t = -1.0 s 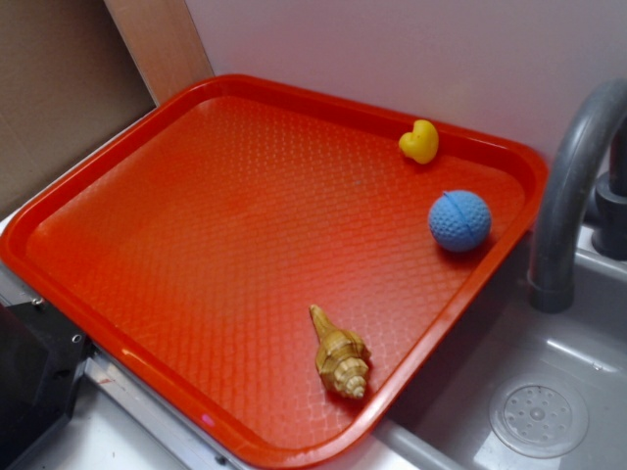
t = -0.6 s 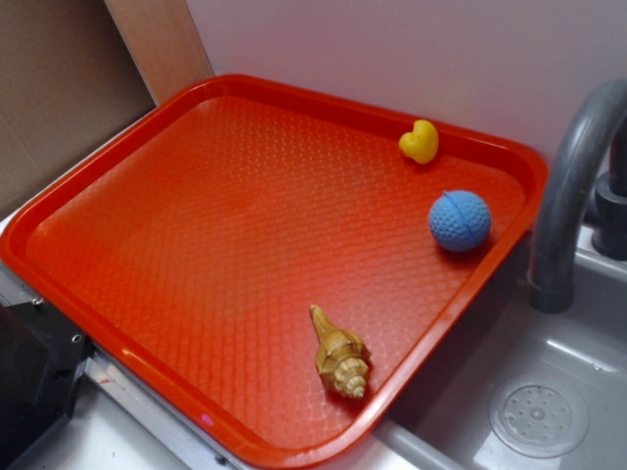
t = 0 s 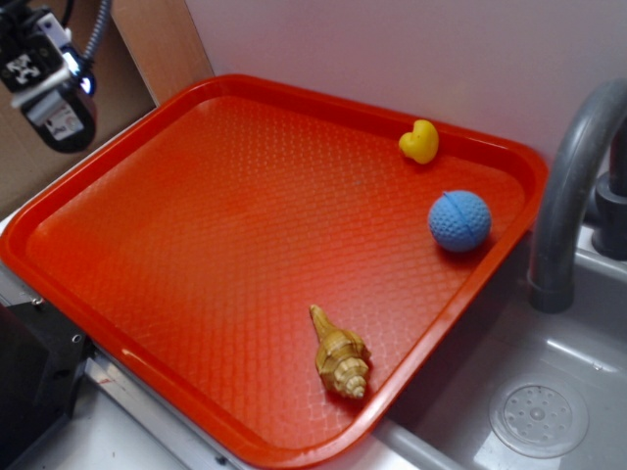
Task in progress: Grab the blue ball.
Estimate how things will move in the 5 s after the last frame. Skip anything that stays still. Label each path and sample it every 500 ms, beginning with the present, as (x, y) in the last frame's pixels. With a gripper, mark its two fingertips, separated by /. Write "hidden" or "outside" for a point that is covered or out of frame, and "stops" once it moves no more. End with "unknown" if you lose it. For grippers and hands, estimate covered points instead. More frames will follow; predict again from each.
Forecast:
blue dimpled ball: (459, 221) (459, 221) (459, 221) (464, 220) (485, 220) (466, 221) (467, 218) (463, 220) (464, 224) (466, 231) (463, 241)
robot's right gripper: (101, 79)/(100, 112) (108, 80)/(107, 114) (329, 156)/(337, 215) (435, 163)/(454, 217) (500, 182)/(521, 225) (470, 188)/(482, 213) (324, 92)/(328, 102) (376, 108)/(381, 139) (473, 160)/(467, 218) (500, 199)/(484, 254) (506, 217)/(482, 277)

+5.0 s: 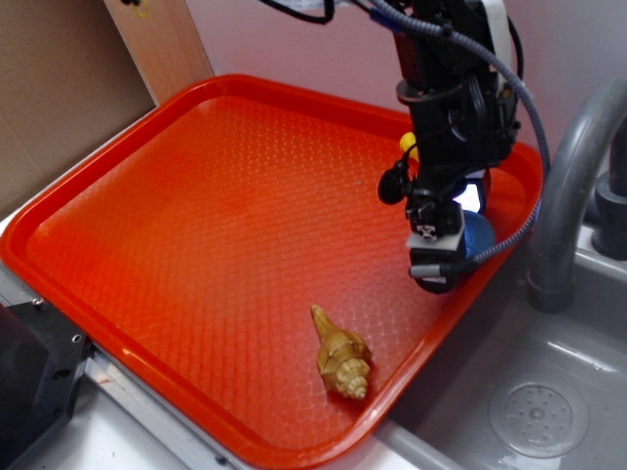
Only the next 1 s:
blue dimpled ball: (463, 241) (442, 231) (421, 220)
robot's right gripper: (506, 217)/(482, 277) (503, 249)/(483, 304) (486, 247)/(477, 292)

